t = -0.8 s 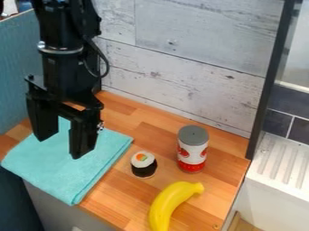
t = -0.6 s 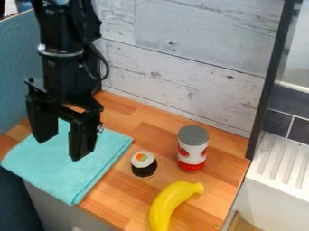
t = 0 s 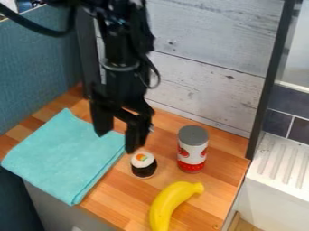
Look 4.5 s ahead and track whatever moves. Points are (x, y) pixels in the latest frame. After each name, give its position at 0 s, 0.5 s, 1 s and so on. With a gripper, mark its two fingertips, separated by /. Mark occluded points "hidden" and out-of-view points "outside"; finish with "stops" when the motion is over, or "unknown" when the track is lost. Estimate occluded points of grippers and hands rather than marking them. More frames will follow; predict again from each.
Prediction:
toy sushi roll: (144, 164) (144, 164) (144, 164) (141, 164) (141, 143) (147, 111) (148, 114) (144, 121) (142, 121) (141, 119)
black robot gripper: (104, 133)/(134, 150) (115, 144)/(143, 164) (124, 153)/(150, 173) (127, 161)/(149, 176) (129, 148)/(149, 158) (136, 118)/(157, 124) (137, 120)/(157, 126) (134, 127)/(153, 133) (130, 127)/(151, 133) (126, 126)/(150, 133)

